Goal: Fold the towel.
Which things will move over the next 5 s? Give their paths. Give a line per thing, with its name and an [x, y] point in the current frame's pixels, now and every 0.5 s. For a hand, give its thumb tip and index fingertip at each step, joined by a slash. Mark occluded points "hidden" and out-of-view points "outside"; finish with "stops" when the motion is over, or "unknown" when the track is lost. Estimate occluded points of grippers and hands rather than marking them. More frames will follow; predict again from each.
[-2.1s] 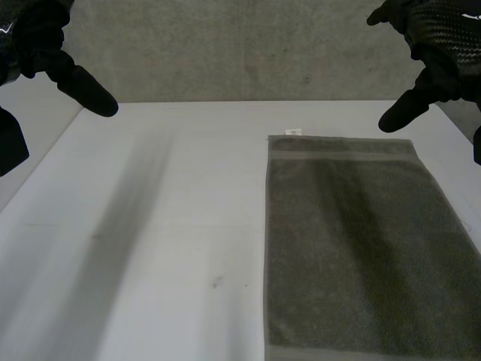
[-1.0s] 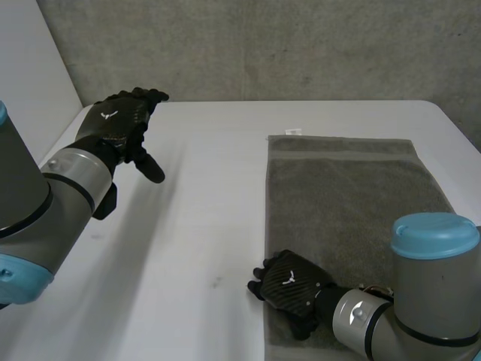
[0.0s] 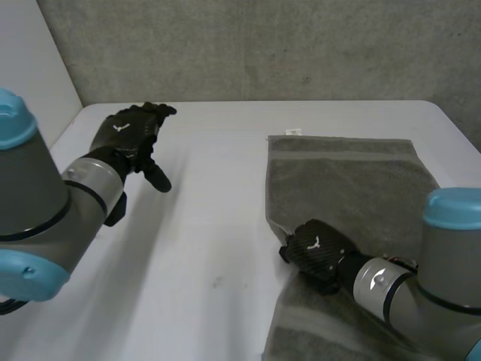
gray towel: [365, 250] [357, 249] [343, 250] [192, 174] [186, 217] [203, 215] [220, 213] [221, 110] [225, 81] [234, 162] [240, 195]
left hand: [166, 188]/[174, 111] [226, 202]/[237, 148] [282, 205]/[289, 175] [128, 69]/[135, 51] [115, 174]/[124, 156] [115, 186]/[124, 168] [116, 198]/[124, 180] [99, 74]/[108, 68] [100, 51]/[109, 46] [129, 177]/[137, 161] [134, 228]/[145, 191]
right hand: [312, 283]/[286, 259] [312, 241]/[290, 218] [301, 220]/[285, 198] [316, 162]/[308, 157] [285, 229]/[259, 167] [299, 192]/[278, 153] [314, 154]/[298, 140] [330, 58]/[318, 52] [343, 55]/[332, 52] [351, 192]/[337, 181] [359, 241]/[346, 226]

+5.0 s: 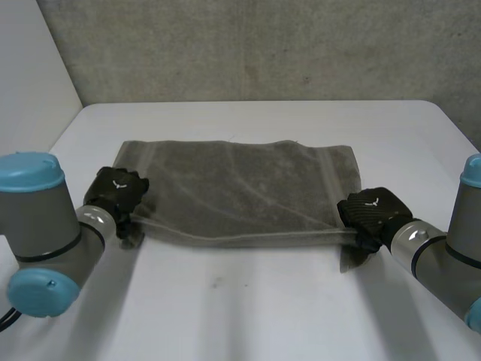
gray towel: [240, 195] [240, 196] [241, 192] [245, 159] [249, 112] [247, 147] [248, 190] [251, 187] [249, 184] [254, 210] [257, 219]
left hand: [134, 228]/[145, 191] [141, 249]/[153, 197] [121, 217]/[129, 200] [111, 158]/[120, 141] [113, 66]/[120, 50] [126, 165]/[134, 150] [115, 208]/[124, 190] [107, 206]/[116, 188] [108, 207]/[117, 189] [100, 233]/[114, 213] [112, 211]/[127, 191]
right hand: [359, 241]/[346, 226] [358, 242]/[345, 227] [364, 236]/[352, 221] [383, 160]/[370, 144] [401, 45]/[390, 29] [345, 177]/[331, 162] [361, 235]/[352, 210] [367, 245]/[369, 215] [382, 223]/[377, 210] [409, 233]/[394, 218] [395, 201]/[381, 185]

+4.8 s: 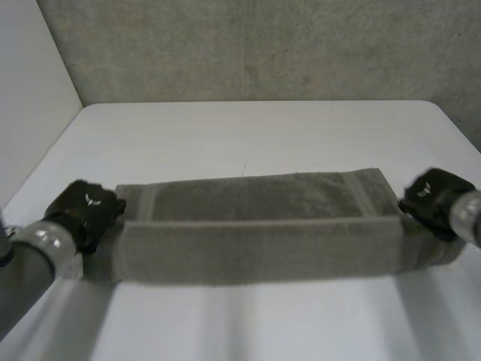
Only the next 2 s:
gray towel: [262, 229] [250, 202] [250, 211] stops
left hand: [102, 237]/[120, 214] [126, 173]/[136, 156] [116, 167]/[131, 105] [132, 192]/[135, 117] [130, 197]/[134, 123]
right hand: [422, 226]/[404, 210] [356, 164]/[347, 149] [377, 140]/[364, 78] [404, 227]/[387, 195] [403, 220]/[395, 206]

